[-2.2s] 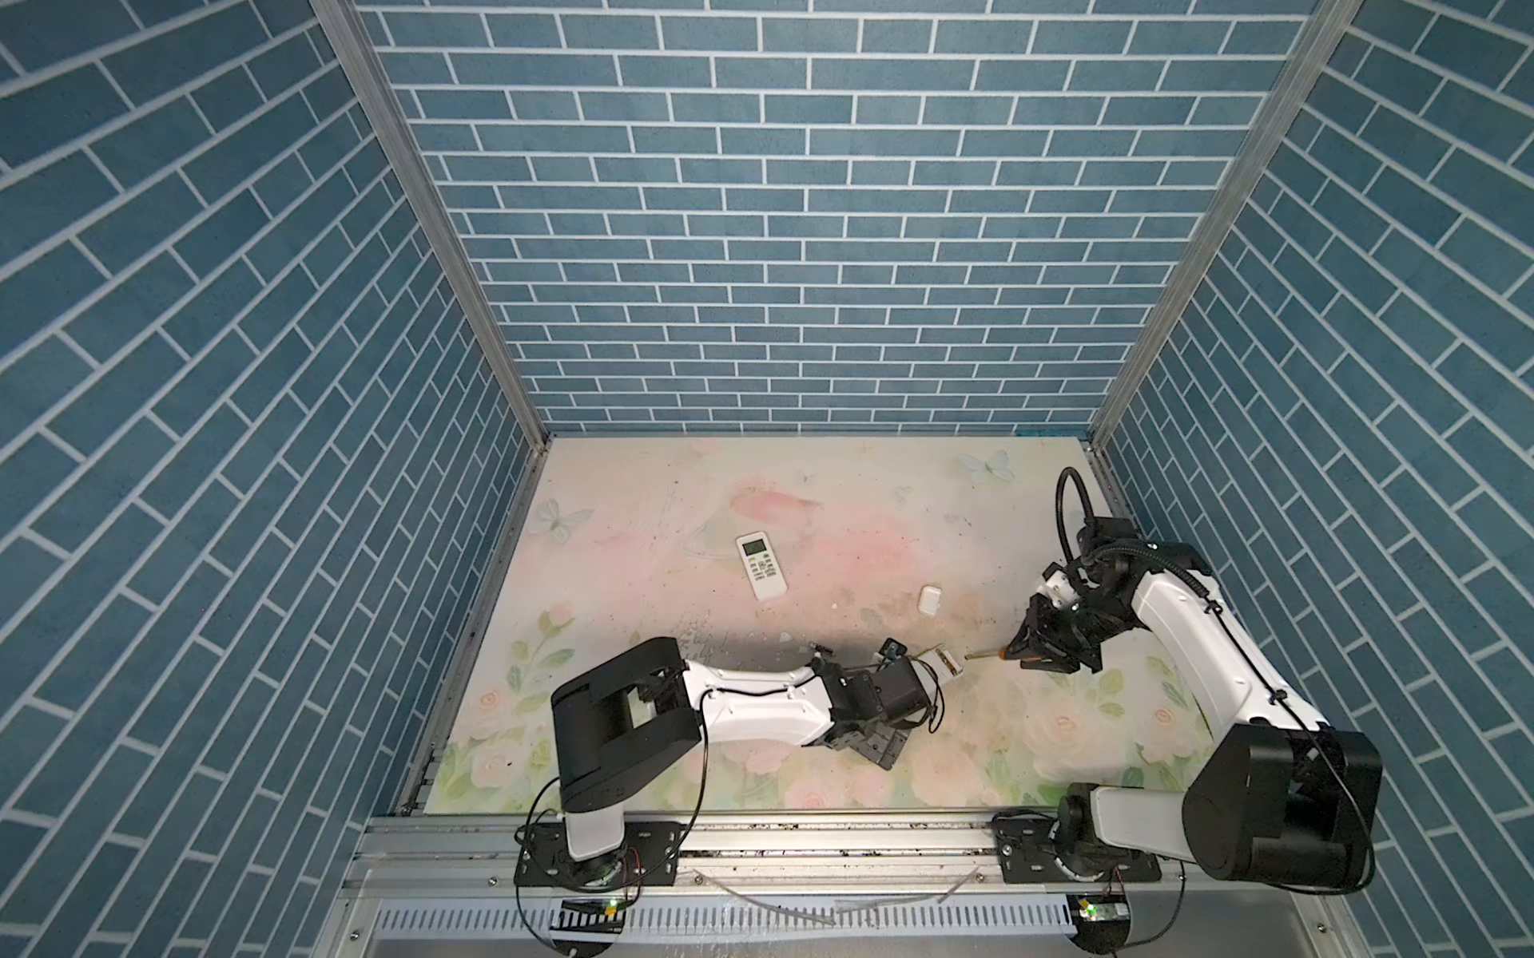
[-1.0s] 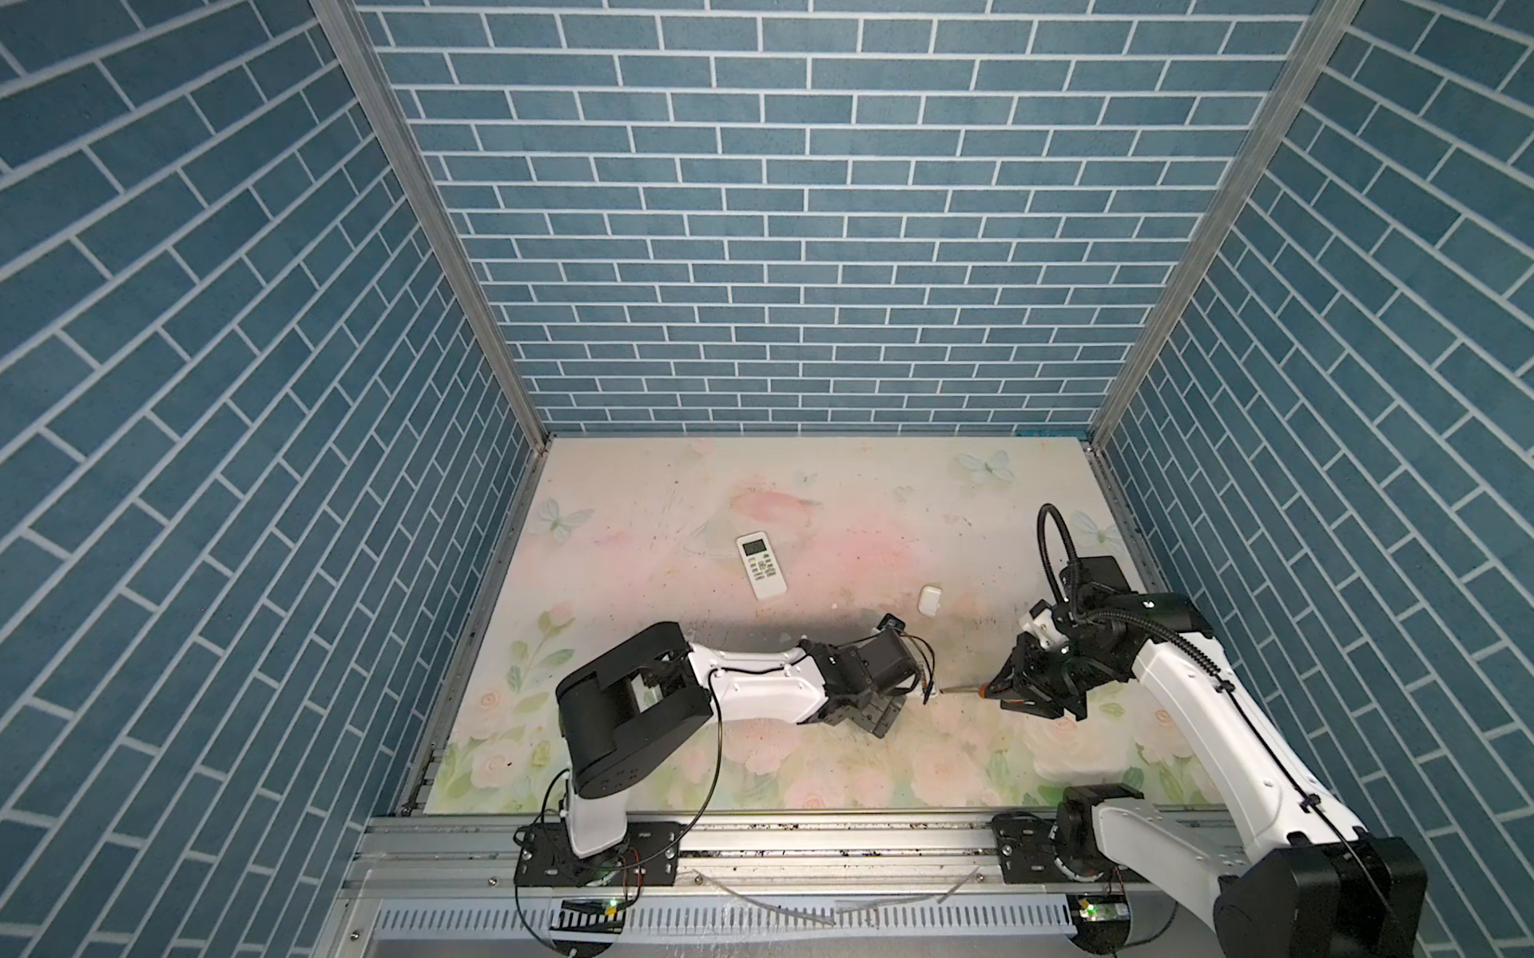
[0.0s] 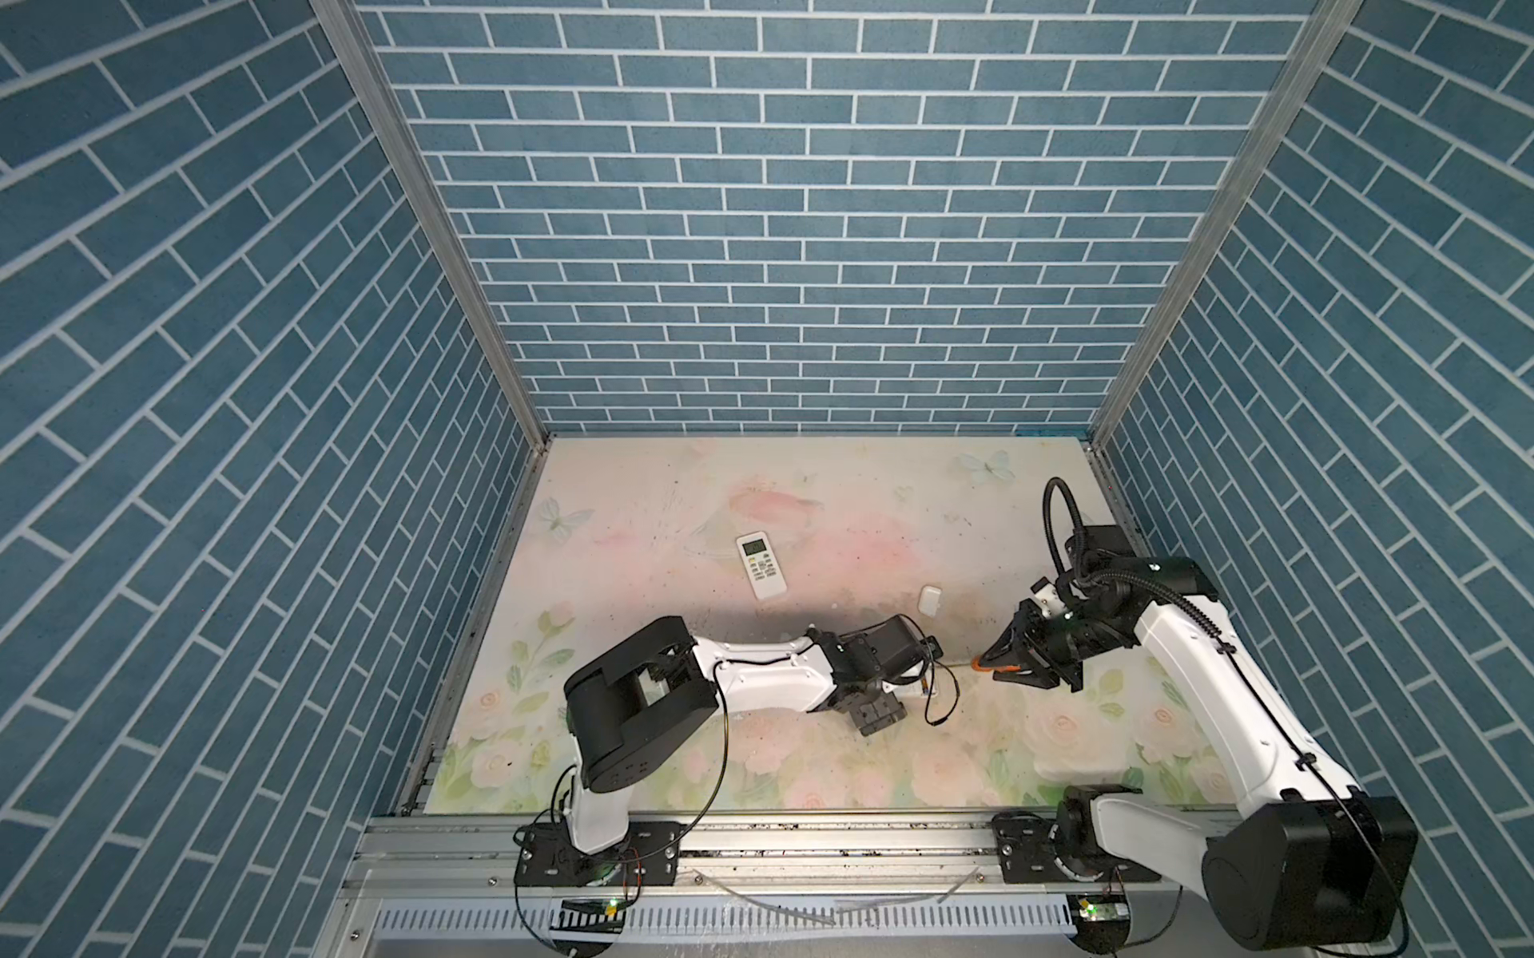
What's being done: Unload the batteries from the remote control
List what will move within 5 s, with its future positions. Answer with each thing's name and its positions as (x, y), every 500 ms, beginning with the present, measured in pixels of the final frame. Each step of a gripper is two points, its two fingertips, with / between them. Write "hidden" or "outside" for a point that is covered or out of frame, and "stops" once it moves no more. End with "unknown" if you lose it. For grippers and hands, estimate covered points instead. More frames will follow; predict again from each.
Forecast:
orange-handled screwdriver: (980, 666) (978, 667) (977, 667) (983, 669) (980, 678) (973, 678) (980, 665) (1002, 625) (1019, 606) (1059, 623) hidden
robot's left gripper: (864, 663)/(887, 709) (873, 667)/(885, 701) (875, 667)/(885, 701) (875, 667)/(884, 701) (874, 666)/(882, 699) (892, 657)/(899, 690) (894, 657)/(902, 690) (856, 646)/(877, 693) (800, 598)/(848, 625) (753, 586)/(806, 593) (744, 584)/(797, 589)
robot's right gripper: (982, 663)/(994, 674) (982, 668)/(992, 681) (980, 661)/(988, 675) (984, 670)/(992, 684) (985, 673)/(991, 688) (978, 675)/(983, 691) (979, 675)/(985, 690) (1009, 627)/(1017, 639) (1017, 612)/(1025, 622) (1044, 624)/(1055, 632) (1023, 609)/(1036, 615)

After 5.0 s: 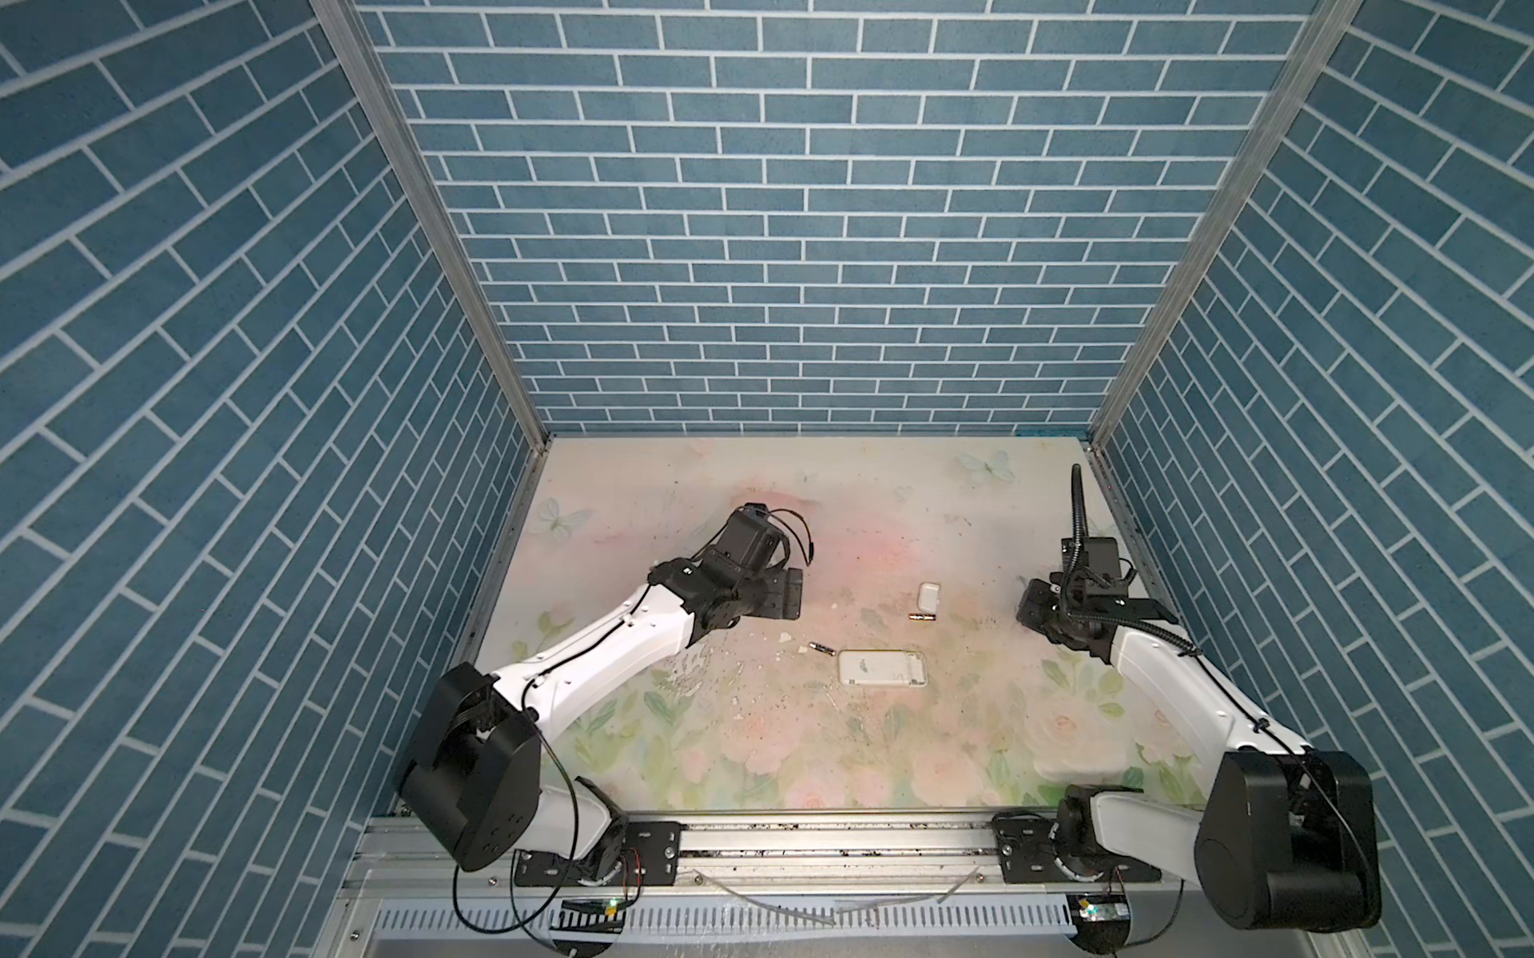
robot's left gripper: (744, 584)/(797, 589) (725, 576)/(779, 579) (719, 580)/(774, 580) (736, 550)/(781, 545) (734, 571)/(777, 564) (746, 568)/(775, 563) (748, 574)/(776, 566) (759, 580)/(784, 565) (770, 562)/(793, 544) (772, 549)/(793, 531) (775, 548)/(796, 530)
robot's right gripper: (1023, 609)/(1036, 615) (1008, 656)/(1031, 667) (1003, 649)/(1030, 663) (1012, 607)/(1044, 620) (1011, 600)/(1043, 611) (1014, 596)/(1044, 607) (991, 591)/(1018, 599) (908, 573)/(929, 575) (837, 579)/(859, 579) (804, 564)/(827, 563) (785, 551)/(805, 552)

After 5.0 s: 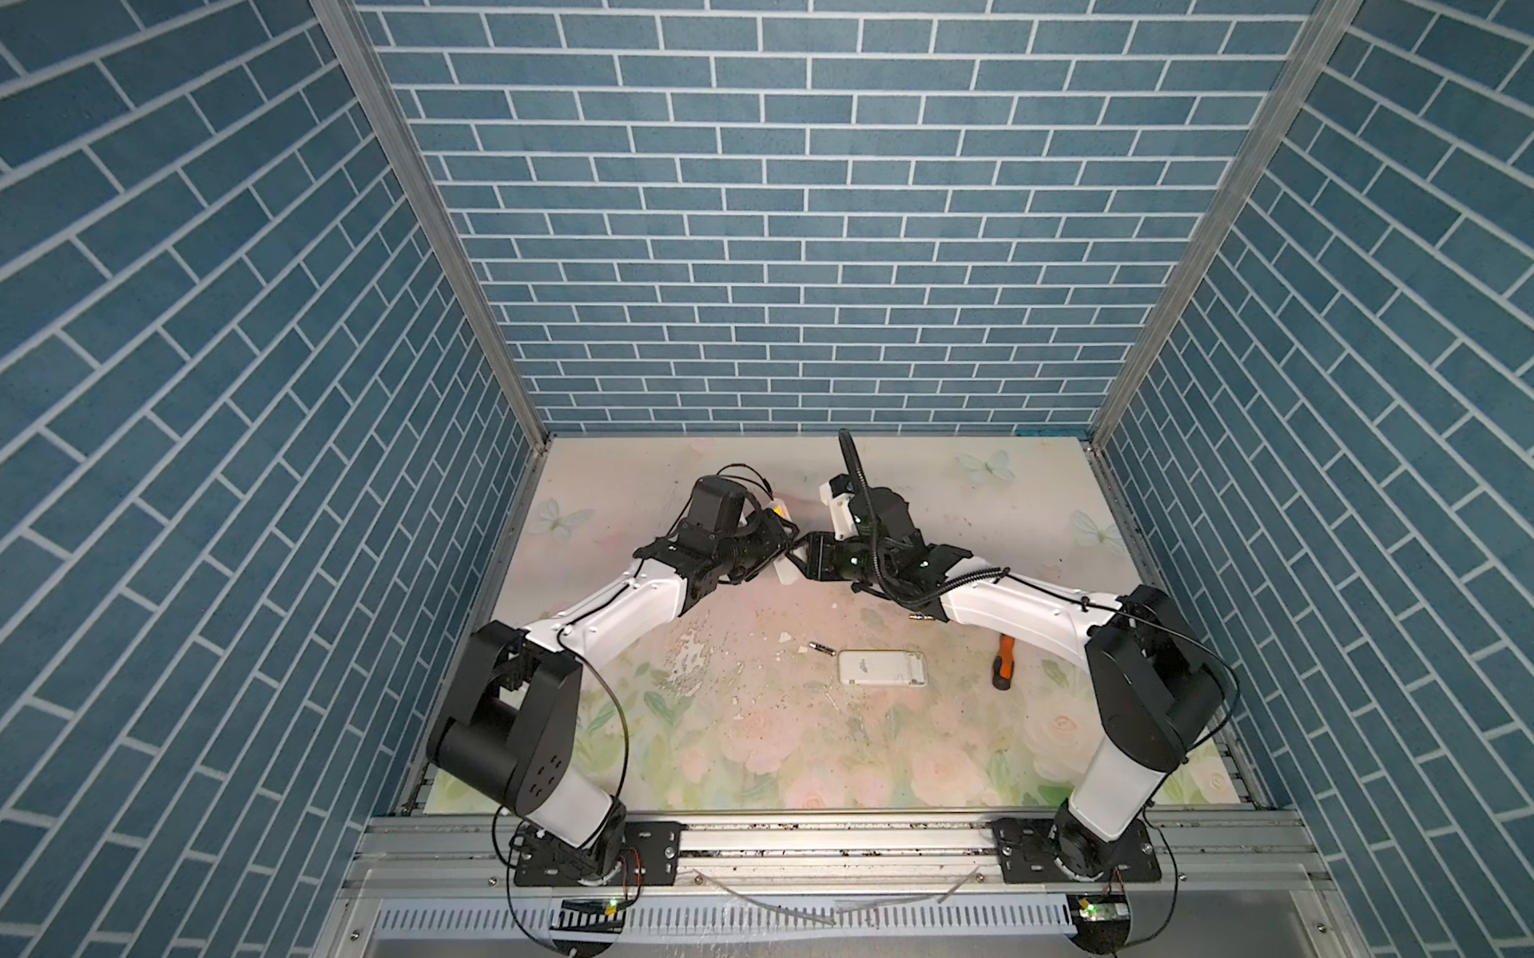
white remote with display: (781, 544) (779, 544) (783, 551) (790, 568) (776, 583) (764, 584) (755, 582) (755, 580) (753, 572) (762, 556) (761, 514)
white battery cover: hidden hidden hidden hidden hidden hidden hidden hidden hidden (789, 568) (790, 529)
robot's left gripper: (775, 548)/(796, 529) (773, 548)/(794, 530) (750, 545)/(783, 515) (723, 559)/(756, 525) (737, 579)/(760, 551) (752, 583)/(769, 562) (759, 577)/(767, 565) (764, 572)/(770, 562) (765, 557)/(770, 549) (759, 543)/(764, 536) (754, 498)/(757, 492)
robot's right gripper: (785, 551)/(804, 551) (782, 551)/(788, 552) (787, 560)/(794, 560) (798, 584)/(805, 578) (790, 592)/(796, 583) (774, 588)/(778, 578) (775, 588)/(779, 578) (779, 585)/(783, 575) (775, 587)/(791, 559) (812, 591)/(838, 559) (843, 551)/(874, 549)

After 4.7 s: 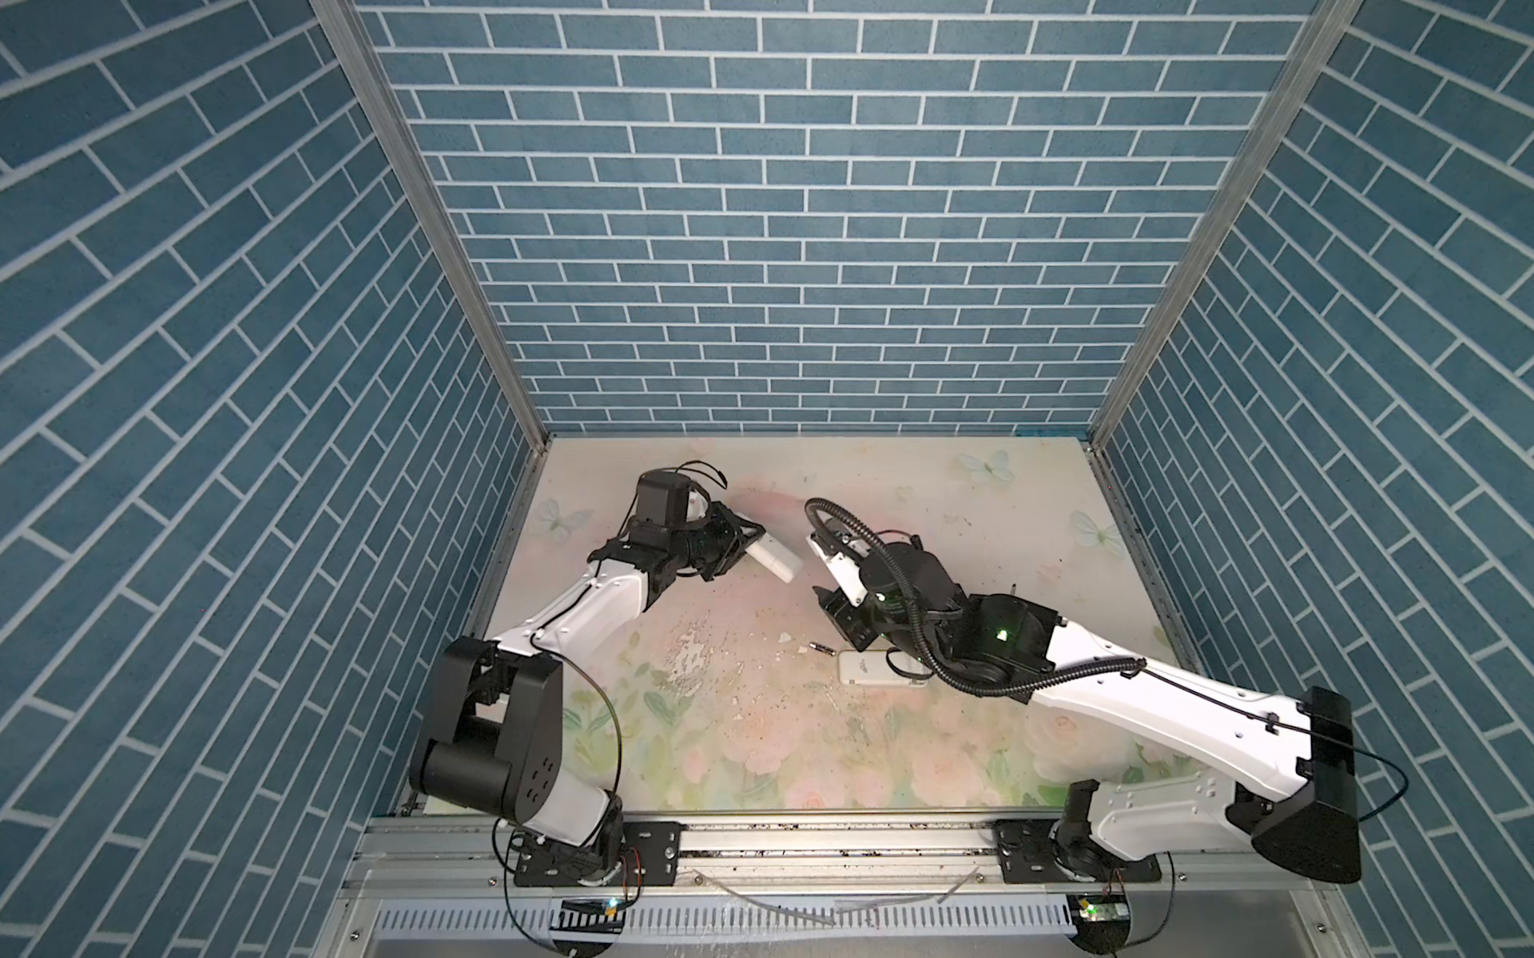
white remote with display: (765, 551) (760, 496) (766, 490) (768, 485) (768, 485) (771, 489) (773, 493) (771, 494) (768, 495) (760, 516) (742, 566)
white battery cover: (789, 568) (791, 510) (797, 504) (800, 500) (799, 499) (802, 503) (802, 508) (800, 508) (799, 508) (798, 508) hidden
robot's left gripper: (759, 535)/(763, 529) (753, 481)/(755, 477) (762, 473)/(764, 469) (766, 472)/(768, 469) (763, 467)/(764, 464) (767, 473)/(769, 470) (767, 481)/(770, 479) (765, 478)/(768, 475) (763, 478)/(765, 474) (764, 480)/(767, 477) (745, 526)/(748, 522)
robot's right gripper: (817, 586)/(847, 559) (845, 537)/(871, 544) (803, 504)/(822, 514) (790, 493)/(804, 500) (793, 486)/(801, 493) (805, 495)/(817, 502) (807, 501)/(816, 506) (806, 499)/(813, 503) (802, 498)/(807, 501) (795, 498)/(796, 498) (859, 497)/(860, 497)

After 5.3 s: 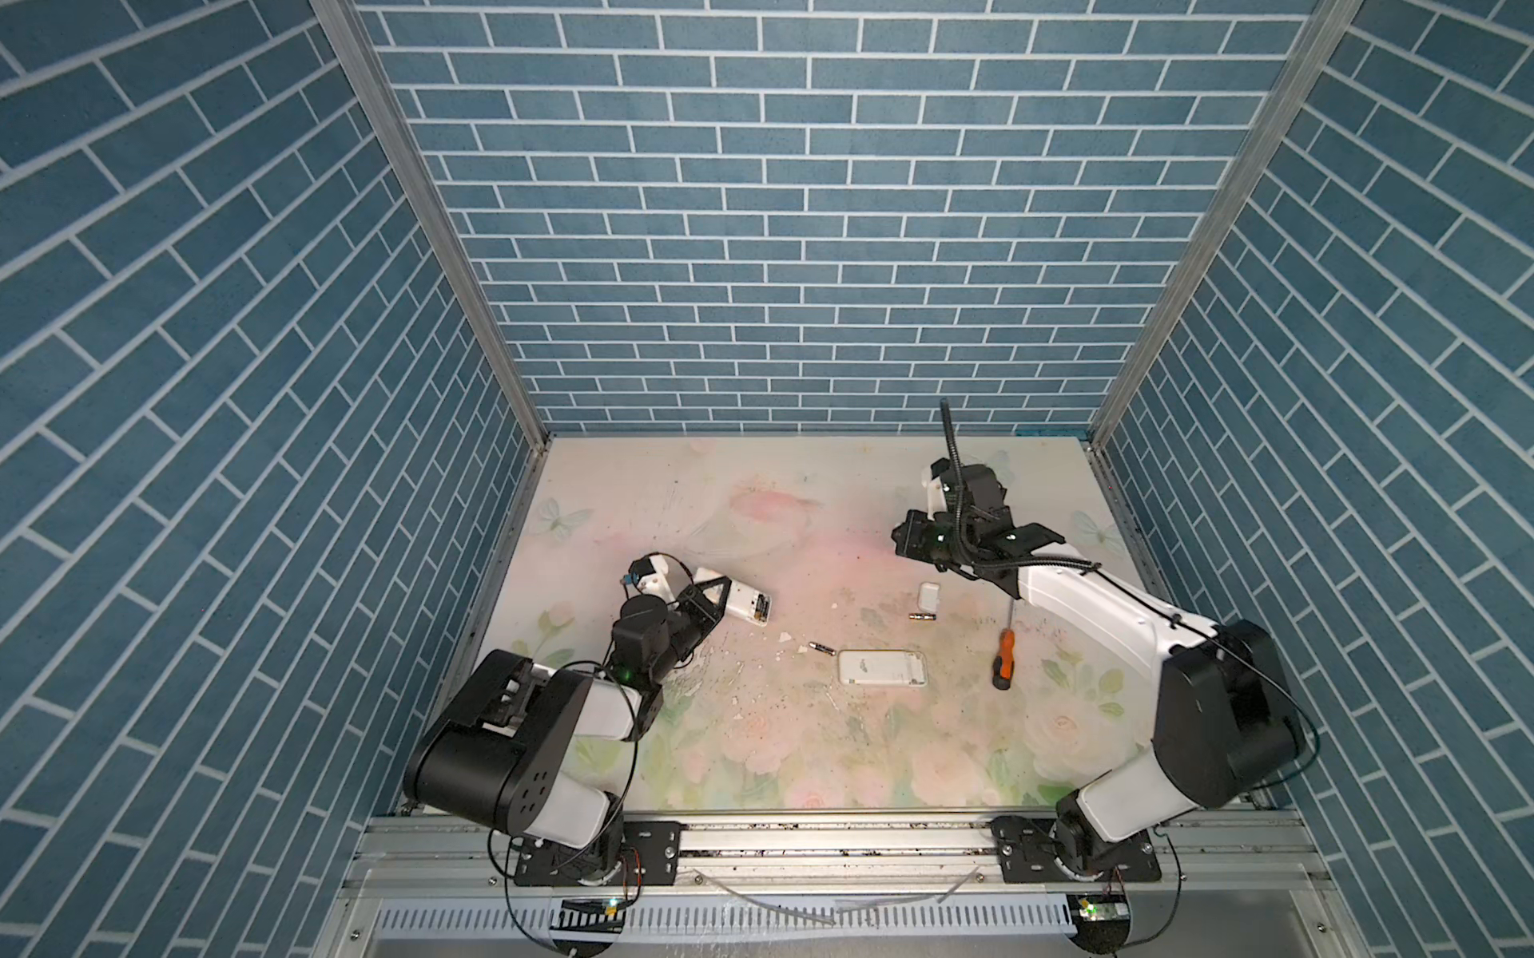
white remote with display: (731, 596) (736, 620) (719, 635) (725, 645) (738, 656) stops
robot's left gripper: (726, 586)/(729, 582) (727, 608)/(731, 604) (712, 625)/(717, 621) (707, 638)/(716, 631) (691, 661)/(716, 643) (678, 644)/(710, 624) (715, 606)/(732, 601) (726, 630)/(732, 629) (717, 652)/(728, 649) (718, 621)/(742, 613) (713, 596)/(740, 589)
robot's right gripper: (892, 534)/(894, 535) (891, 551)/(893, 551) (878, 541)/(893, 542) (870, 530)/(886, 530) (862, 517)/(879, 516) (894, 564)/(913, 562) (941, 611)/(960, 613) (956, 615)/(975, 618) (961, 611)/(985, 616) (994, 660)/(1032, 672) (990, 675)/(1019, 685)

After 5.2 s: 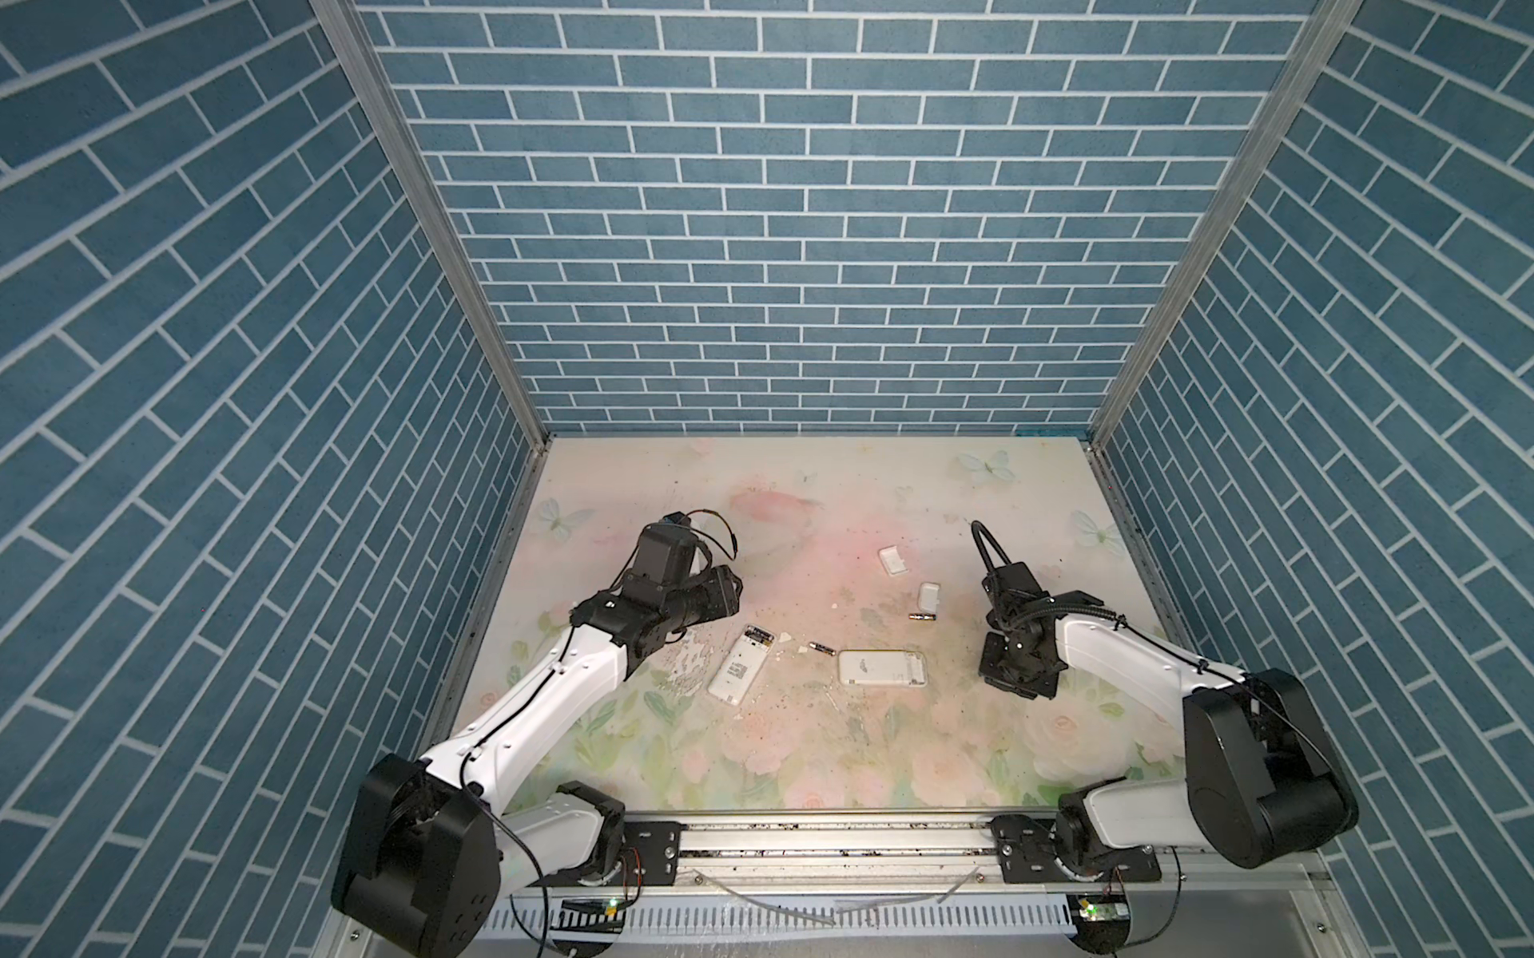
orange-handled screwdriver: hidden (920, 558) (892, 559) (844, 560) (843, 558) (836, 540) (829, 514) (829, 500) stops
robot's left gripper: (712, 592)/(742, 584) (749, 571)/(776, 562) (816, 550)/(838, 539) (835, 552)/(854, 544) (846, 551)/(853, 548) (838, 529)/(843, 525) (826, 488)/(829, 482) (829, 480)/(830, 473) stops
robot's right gripper: (998, 682)/(1011, 686) (972, 631)/(988, 633) (881, 632)/(895, 625) (861, 621)/(874, 614) (859, 620)/(872, 614) (856, 593)/(879, 584) (835, 578)/(867, 566) (832, 548)/(865, 536) (826, 528)/(856, 516) (831, 507)/(851, 499) (836, 504)/(850, 499)

